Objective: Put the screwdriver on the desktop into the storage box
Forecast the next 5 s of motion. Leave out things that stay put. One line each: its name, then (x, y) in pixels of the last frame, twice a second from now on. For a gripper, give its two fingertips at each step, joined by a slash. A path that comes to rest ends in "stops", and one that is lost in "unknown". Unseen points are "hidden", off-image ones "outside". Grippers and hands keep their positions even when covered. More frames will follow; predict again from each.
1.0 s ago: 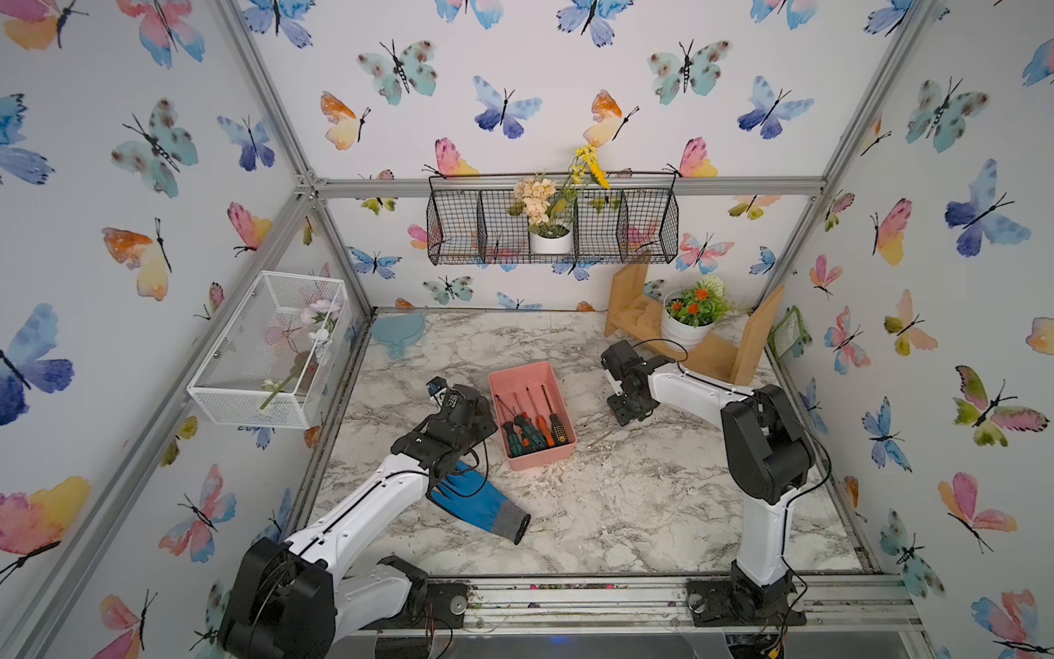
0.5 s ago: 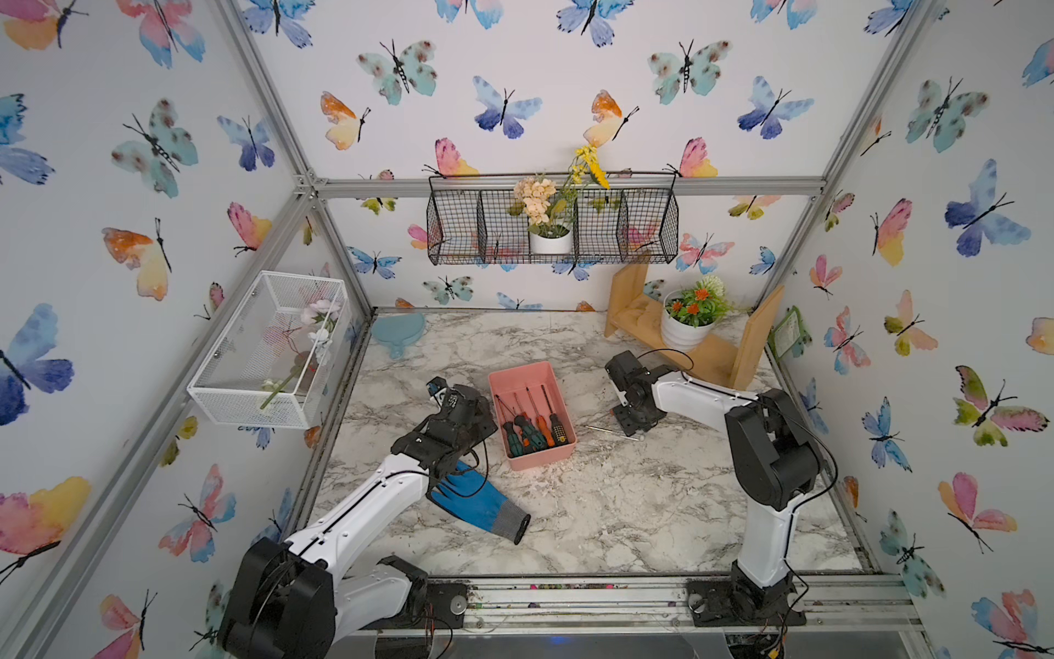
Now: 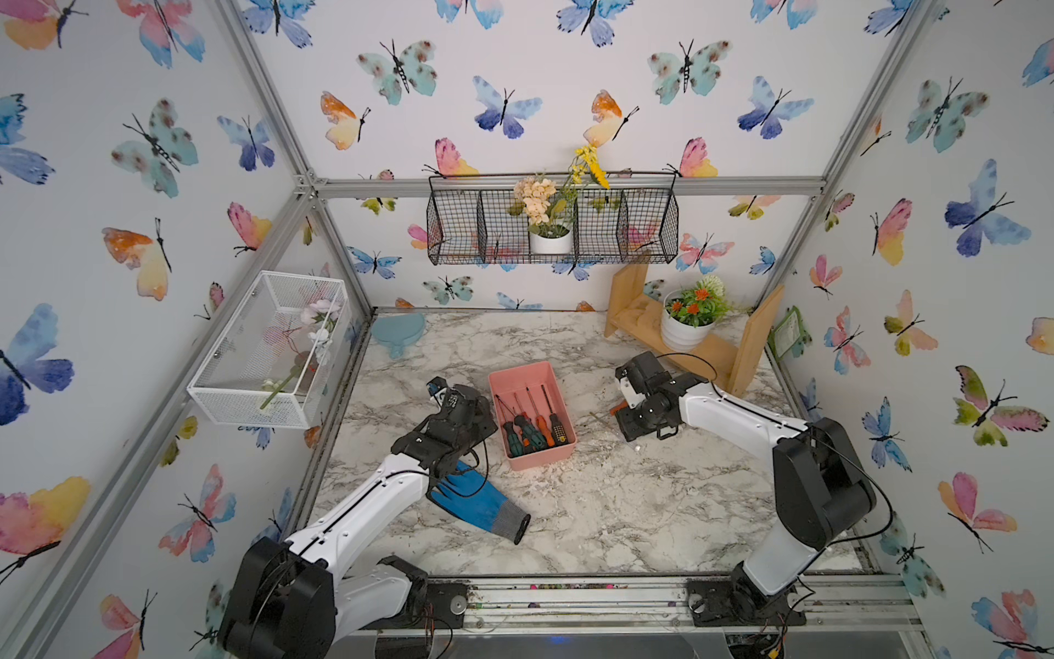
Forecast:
orange and black screwdriver: (613, 410) hidden hidden (599, 397) hidden hidden (613, 412) (613, 412) (618, 412) (619, 426) (621, 440)
robot's left gripper: (472, 426)/(490, 414) (472, 426)/(490, 414) (472, 426)/(490, 414) (474, 425)/(492, 413) (479, 436)/(494, 424) (492, 437)/(502, 429) (496, 433)/(503, 429) (495, 434)/(504, 428) (494, 438)/(505, 431) (495, 437)/(505, 432) (503, 436)/(506, 435)
robot's right gripper: (621, 426)/(643, 418) (617, 445)/(630, 440) (617, 443)/(623, 440) (605, 413)/(610, 411) (536, 431)/(541, 428) (540, 435)/(552, 428) (569, 405)/(591, 394) (604, 386)/(620, 382) (613, 394)/(629, 391) (613, 413)/(632, 409) (609, 431)/(631, 424)

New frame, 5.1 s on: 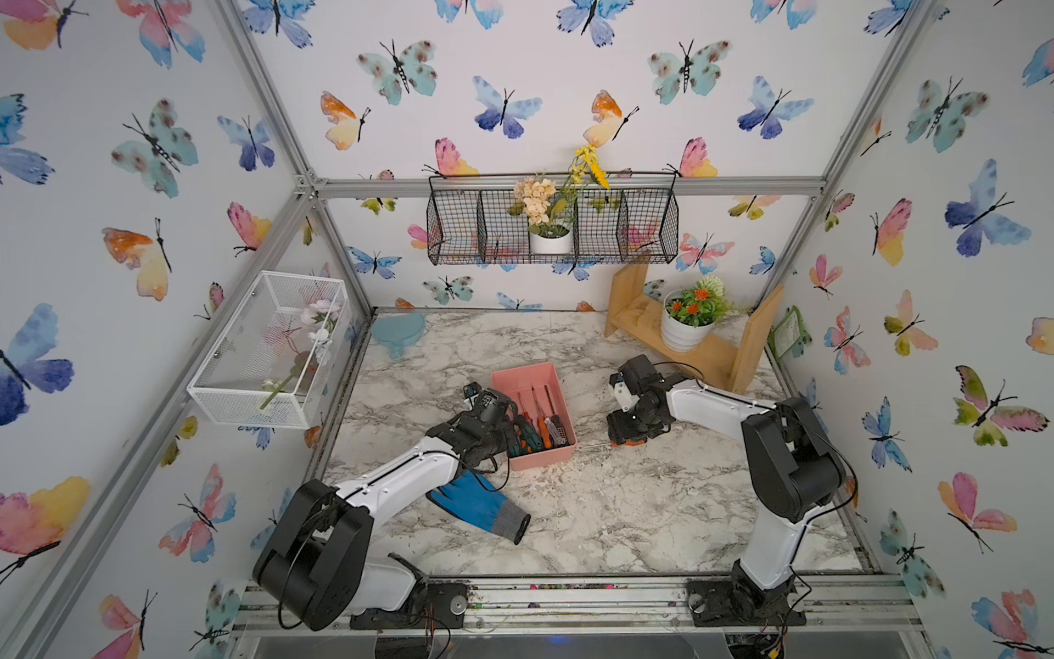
orange and black screwdriver: (621, 442) (624, 451) (624, 461) (621, 463) (587, 417) (557, 415) stops
robot's left gripper: (504, 436)/(507, 435) (510, 435)/(515, 433) (506, 429)/(519, 424) (505, 427)/(518, 422) (486, 427)/(501, 418) (475, 433)/(493, 420) (461, 435)/(482, 418) (415, 421)/(444, 397) (381, 427)/(423, 409) (381, 424)/(424, 408) (393, 422)/(436, 412)
robot's right gripper: (609, 433)/(631, 426) (607, 448)/(630, 440) (608, 460)/(627, 453) (615, 458)/(621, 456) (588, 409)/(594, 408) (540, 423)/(546, 422) (537, 422)/(557, 417) (662, 363)/(700, 373) (690, 374)/(732, 384) (692, 389)/(734, 397) (701, 390)/(744, 398)

